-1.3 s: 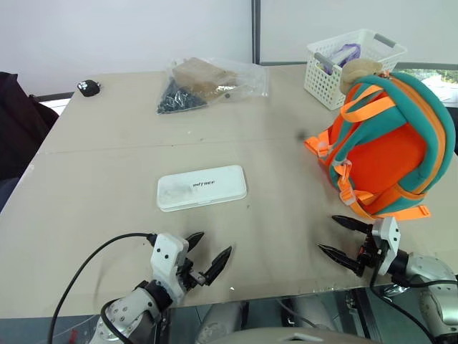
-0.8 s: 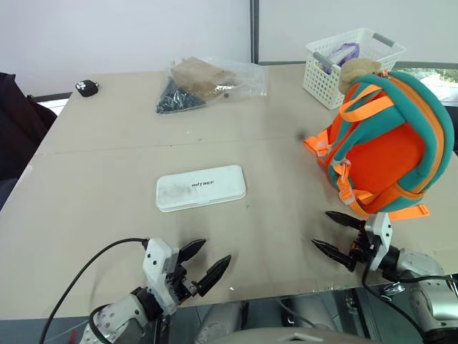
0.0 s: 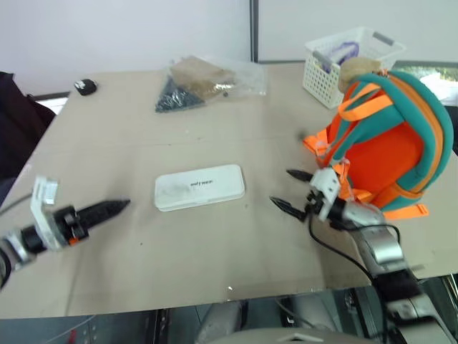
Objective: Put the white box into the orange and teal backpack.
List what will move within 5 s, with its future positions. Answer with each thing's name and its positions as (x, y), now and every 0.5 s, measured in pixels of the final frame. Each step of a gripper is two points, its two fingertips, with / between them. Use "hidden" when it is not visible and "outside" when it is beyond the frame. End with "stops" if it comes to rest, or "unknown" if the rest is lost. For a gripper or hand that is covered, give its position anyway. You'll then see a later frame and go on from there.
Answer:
white flat box: (200, 188) (188, 194) (195, 197) (195, 201) (210, 206) (194, 169) (188, 151) (184, 143) (180, 139) (169, 140) (166, 137)
orange and teal backpack: (385, 143) (370, 136) (368, 135) (374, 138) (370, 138) (370, 138) (374, 132) (322, 123) (280, 123) (275, 128) (276, 127)
beige plush zipper charm: (359, 75) (339, 70) (336, 70) (343, 72) (339, 72) (339, 72) (347, 70) (269, 93) (221, 114) (228, 124) (231, 125)
left gripper: (127, 203)/(131, 201) (148, 193)/(155, 190) (159, 198)/(166, 195) (180, 196)/(188, 193) (193, 204)/(198, 203) (182, 176)/(185, 172) (178, 160)/(181, 156) (176, 153)/(179, 149) (169, 151)/(175, 151) (153, 152)/(161, 155) (148, 149)/(156, 153)
right gripper: (269, 197)/(286, 170) (262, 176)/(266, 170) (243, 181)/(245, 177) (238, 183)/(240, 180) (248, 180)/(250, 176) (297, 168)/(327, 161) (324, 118)/(354, 120) (283, 102)/(300, 104) (275, 93)/(285, 96) (285, 92)/(293, 96) (280, 100)/(288, 102)

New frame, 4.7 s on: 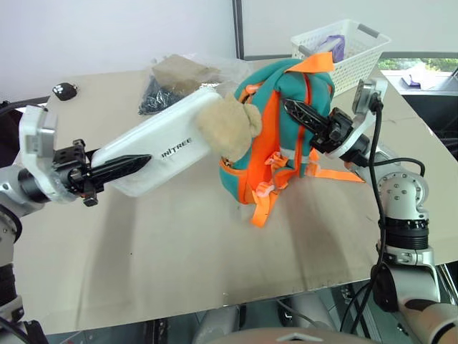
white flat box: (162, 140) (168, 136) (172, 135) (200, 115) hidden hidden hidden hidden hidden hidden hidden
orange and teal backpack: (274, 130) (276, 124) (276, 118) (289, 118) (288, 120) (282, 119) (279, 123) (281, 124) (281, 125) (277, 126) (274, 128)
beige plush zipper charm: (229, 128) (229, 122) (224, 115) (232, 112) (230, 116) (226, 107) (222, 117) (227, 122) (222, 128) (211, 142) (203, 153)
left gripper: (145, 153)/(152, 156) (150, 149)/(157, 152) (154, 147)/(161, 150) (185, 115)/(192, 123) (252, 95)/(255, 102) (255, 67)/(253, 85) (228, 86)/(235, 104) (221, 103)/(235, 122) (213, 115)/(228, 129) (198, 120)/(215, 140) (180, 135)/(197, 156)
right gripper: (282, 100)/(290, 102) (277, 100)/(285, 102) (269, 100)/(278, 102) (266, 108)/(274, 110) (259, 116)/(268, 117) (253, 113)/(261, 113) (249, 116)/(257, 117) (247, 117)/(256, 117) (248, 120)/(258, 120) (252, 128)/(263, 127) (264, 153)/(282, 135)

